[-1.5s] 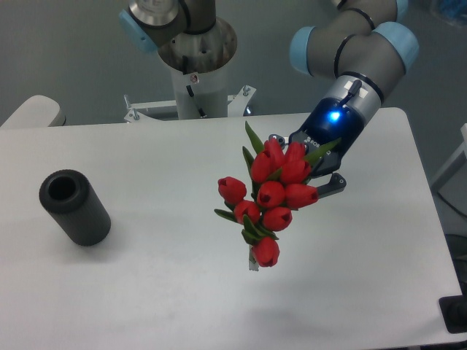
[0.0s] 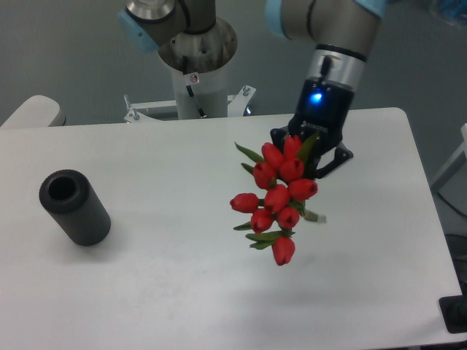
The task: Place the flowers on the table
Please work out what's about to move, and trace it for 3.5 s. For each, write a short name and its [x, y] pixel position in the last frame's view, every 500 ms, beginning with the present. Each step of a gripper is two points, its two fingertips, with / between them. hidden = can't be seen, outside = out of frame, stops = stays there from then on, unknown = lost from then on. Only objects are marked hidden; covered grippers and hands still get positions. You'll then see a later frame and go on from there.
red tulip bouquet: [278, 198] [263, 200] [251, 209] [245, 225] [238, 238] [233, 228] stops
gripper: [301, 197]/[294, 194] [278, 189]/[274, 187] [261, 205]/[258, 203] [254, 221]/[251, 218] [267, 242]/[244, 215] [283, 260]/[256, 231] [334, 251]/[300, 215] [358, 237]/[326, 200]

